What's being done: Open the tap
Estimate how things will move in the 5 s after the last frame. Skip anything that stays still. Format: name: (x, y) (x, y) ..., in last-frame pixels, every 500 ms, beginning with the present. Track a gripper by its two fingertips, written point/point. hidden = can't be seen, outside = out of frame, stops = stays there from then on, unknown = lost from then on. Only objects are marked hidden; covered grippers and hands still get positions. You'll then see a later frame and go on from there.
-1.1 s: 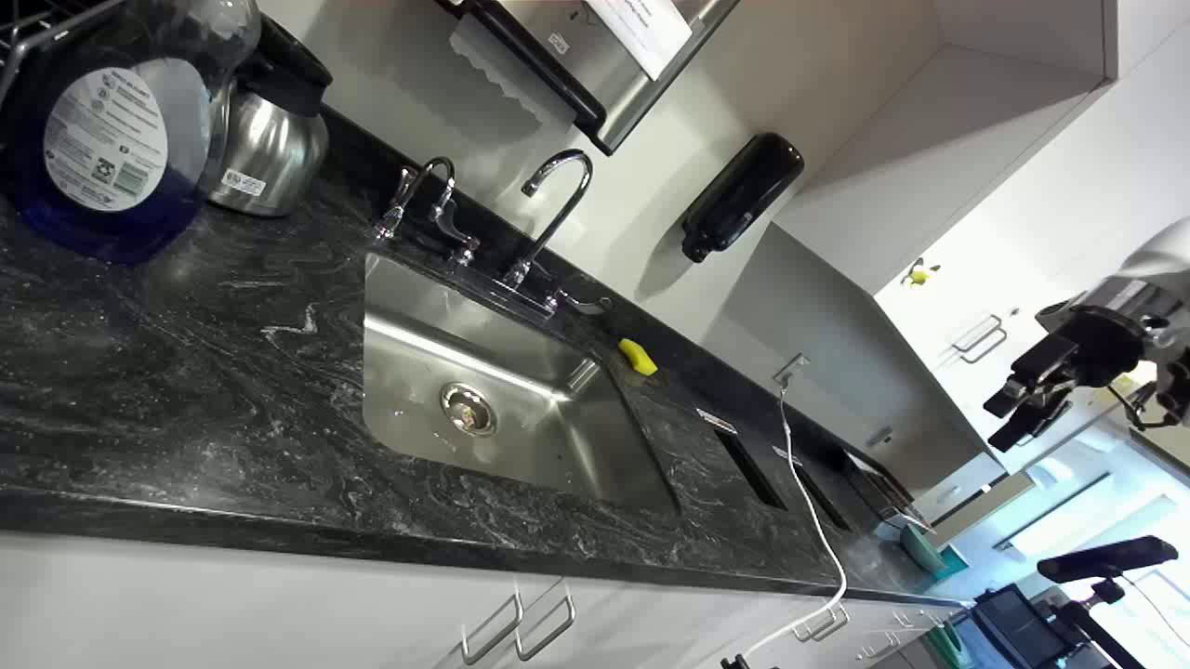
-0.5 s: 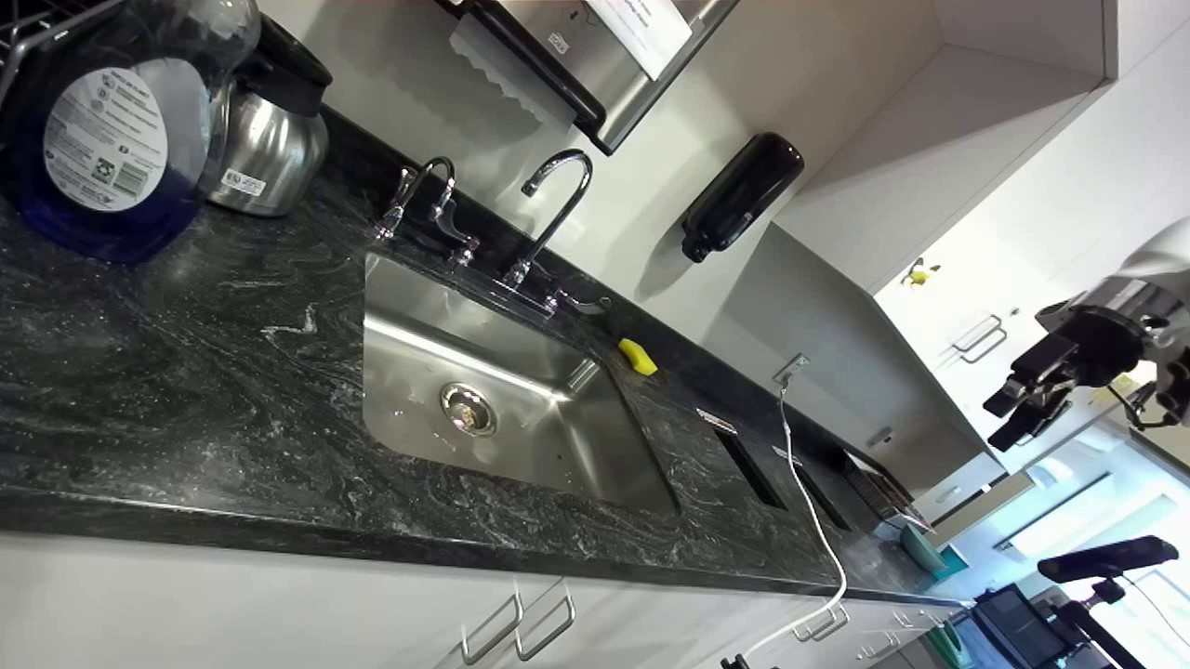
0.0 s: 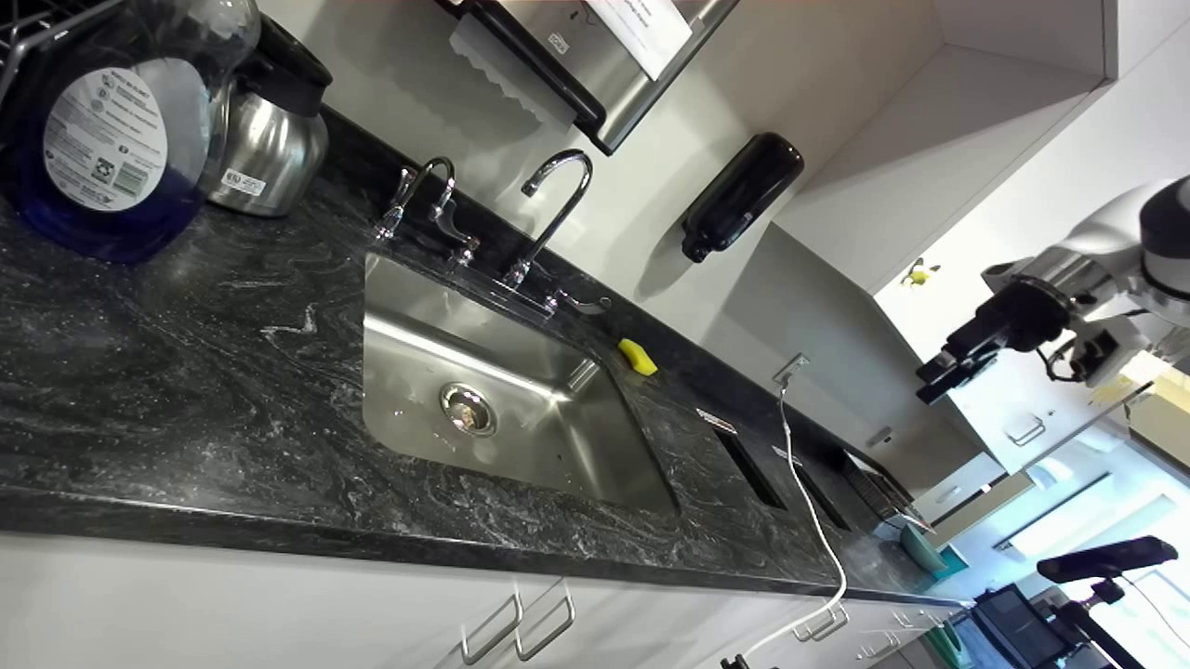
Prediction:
gripper: (918, 398)/(919, 379) (836, 343)/(831, 337) (838, 342)/(833, 336) (789, 282)/(775, 288) (718, 253)/(704, 273) (690, 254)/(680, 280) (680, 258)/(671, 284) (637, 274)/(628, 299) (630, 275)/(622, 302) (614, 283)/(607, 310) (607, 294)/(601, 321)

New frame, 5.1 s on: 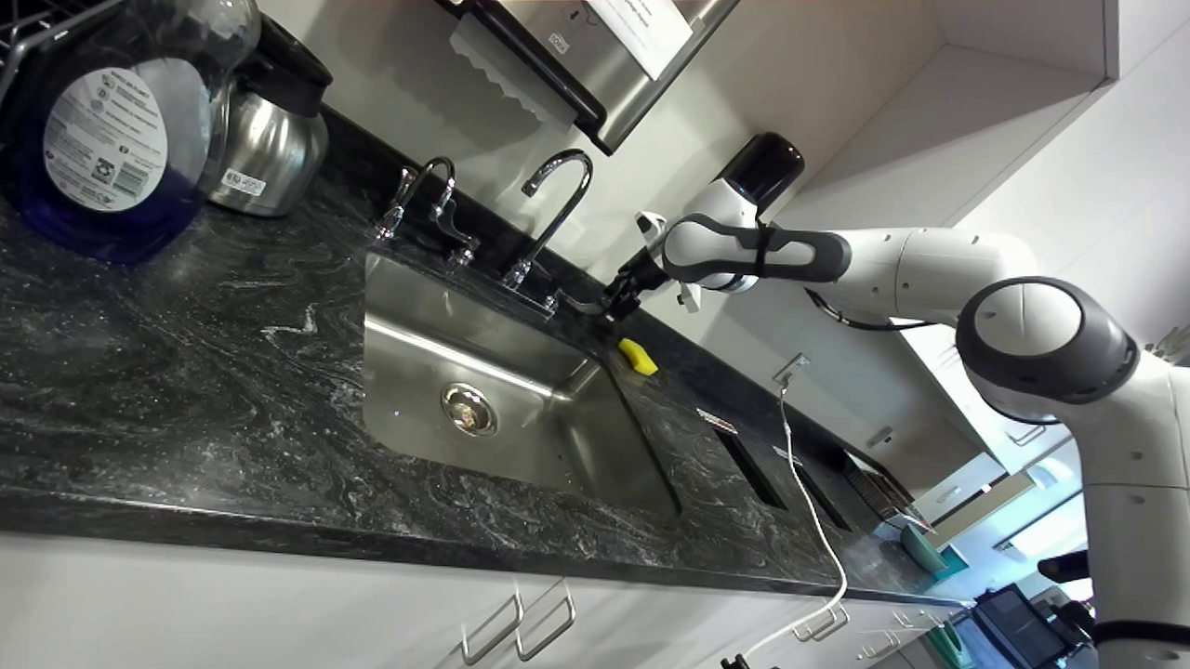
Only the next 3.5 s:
gripper: (607, 295)/(601, 322) (601, 304)/(597, 322) (601, 305)/(600, 310) (600, 307)/(599, 311) (598, 309)/(597, 312) (599, 308)/(597, 311) (619, 285)/(611, 297) (641, 274)/(635, 287)

